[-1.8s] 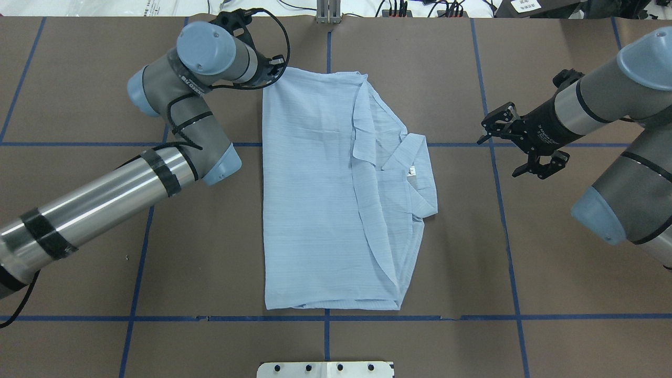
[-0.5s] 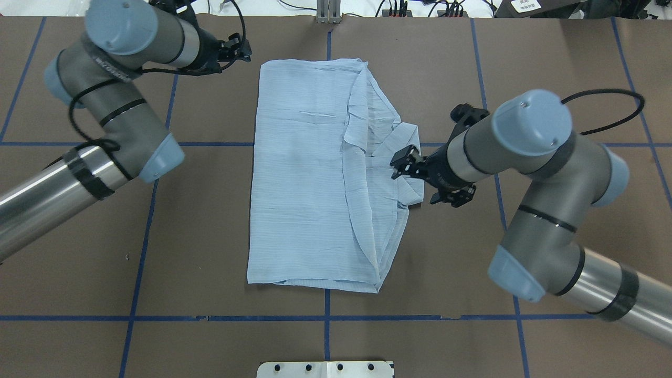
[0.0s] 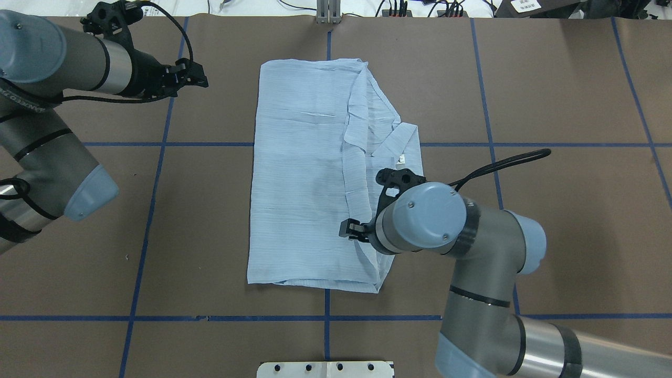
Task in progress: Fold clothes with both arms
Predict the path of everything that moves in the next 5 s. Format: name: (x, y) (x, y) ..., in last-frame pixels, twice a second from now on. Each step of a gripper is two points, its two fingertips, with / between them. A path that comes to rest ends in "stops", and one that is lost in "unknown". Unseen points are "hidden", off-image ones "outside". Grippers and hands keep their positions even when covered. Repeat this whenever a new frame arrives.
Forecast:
robot's right gripper: (353, 235)/(394, 244) (341, 257)/(381, 249) (357, 263)/(393, 246) (375, 257)/(409, 238) (411, 248)/(445, 227) (425, 242)/(462, 223) (389, 236)/(430, 241) (367, 244)/(395, 275) (366, 258)/(384, 292) stops

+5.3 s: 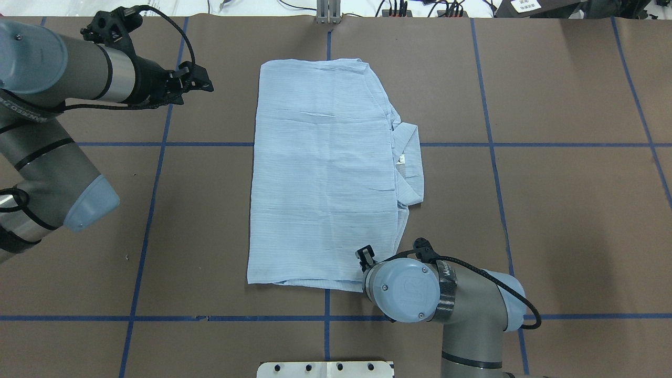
light blue shirt: (328, 176) (328, 176) (328, 176) (328, 175) (328, 174) (328, 174) (328, 174) (328, 174) (328, 174) (329, 174) (341, 210)
robot's left gripper: (184, 99)/(211, 87) (184, 99)/(212, 87) (184, 100)/(212, 87) (203, 118)/(229, 103) (242, 194)/(265, 172) (243, 270)/(262, 246) (244, 292)/(262, 268) (243, 288)/(260, 267) (251, 282)/(259, 272) (261, 277)/(262, 277) (270, 288)/(270, 288)
robot's right gripper: (366, 265)/(381, 297) (368, 272)/(378, 292) (371, 279)/(371, 280) (371, 277)/(371, 278) (372, 277)/(372, 277) (372, 277)/(372, 277) (372, 277)/(372, 277) (372, 277)/(372, 277) (372, 277)/(372, 277) (372, 280)/(372, 280) (386, 329)/(386, 330)

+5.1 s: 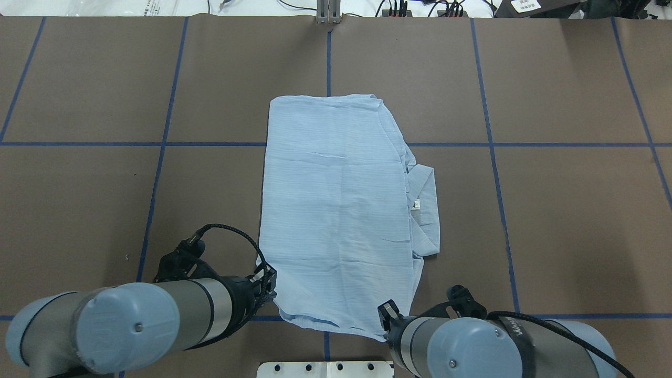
light blue shirt: (342, 215) (343, 206) (344, 188) (343, 178) (344, 166) (339, 155) (336, 153) stops
robot's left gripper: (271, 292)/(271, 291) (272, 281)/(272, 281) (278, 211)/(279, 210) (279, 150)/(279, 150) (283, 111)/(283, 111) (272, 95)/(272, 94) (272, 91)/(272, 91) (253, 71)/(261, 65) (215, 76)/(225, 72) (123, 89)/(148, 89) outside/(29, 93)
robot's right gripper: (389, 333)/(389, 333) (404, 291)/(404, 291) (388, 204)/(388, 204) (378, 144)/(379, 144) (378, 119)/(379, 119) (379, 110)/(379, 110) (379, 103)/(380, 105) (378, 74)/(395, 96) (412, 65)/(440, 89) (502, 74)/(538, 88) (623, 110)/(665, 113)

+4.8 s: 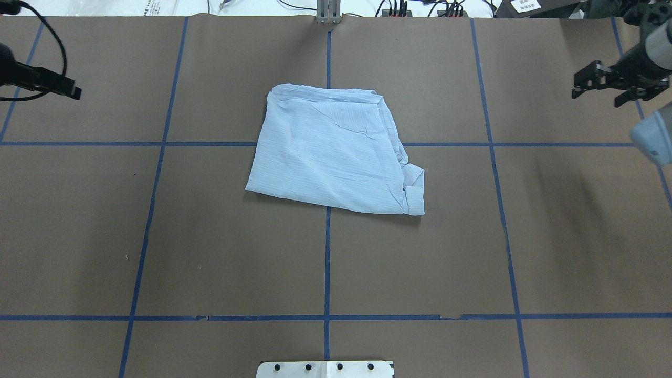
robot's left gripper: (43, 87)/(80, 94) outside outside outside outside outside outside outside outside stops
robot's right gripper: (573, 94)/(612, 102) outside outside outside outside outside stops

